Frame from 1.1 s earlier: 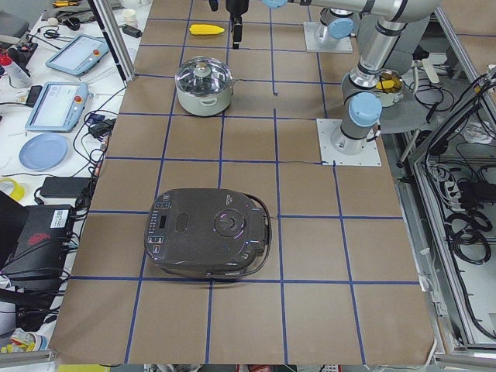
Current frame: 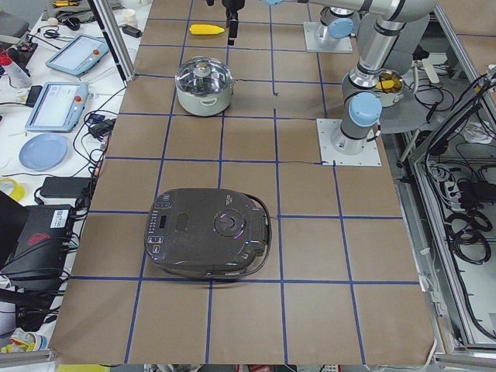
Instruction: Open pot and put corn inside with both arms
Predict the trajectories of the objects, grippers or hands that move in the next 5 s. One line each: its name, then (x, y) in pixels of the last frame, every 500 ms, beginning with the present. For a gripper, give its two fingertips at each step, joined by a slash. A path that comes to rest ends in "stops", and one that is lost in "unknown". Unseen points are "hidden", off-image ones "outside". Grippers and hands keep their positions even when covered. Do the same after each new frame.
glass pot lid: (203, 74) (203, 74) (203, 74) (203, 74) (203, 74) (203, 74) (203, 74) (198, 74) (189, 74) (181, 91) (186, 119)
right gripper: (231, 45)/(233, 38) (217, 48)/(218, 41) (203, 52)/(203, 44) (196, 57)/(195, 49) (197, 65)/(196, 57) (199, 72)/(197, 64) (200, 74)/(198, 68) (195, 72)/(193, 67) (185, 70)/(183, 65) (177, 86)/(176, 81) (181, 115)/(180, 110)

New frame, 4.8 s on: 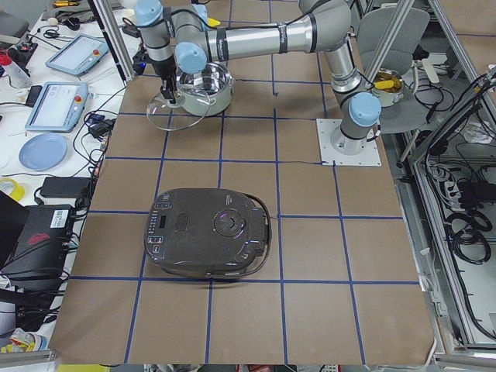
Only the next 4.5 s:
glass pot lid: (178, 108) (197, 135) (209, 154) stops
yellow corn cob: (201, 22) (202, 38) (204, 54) (206, 66) (206, 73) (205, 79) (203, 85) stops
right gripper: (173, 103)/(172, 98) (192, 131)/(192, 126) (204, 149)/(204, 143) (205, 140)/(205, 131) (227, 115)/(227, 106) (243, 89)/(242, 80) (237, 60)/(238, 53) (231, 46)/(233, 39) stops
left gripper: (197, 24)/(197, 19) (197, 41)/(198, 35) (198, 56)/(199, 50) (201, 67)/(201, 62) (200, 75)/(201, 69) (199, 77)/(200, 71) (195, 57)/(196, 50) outside outside outside

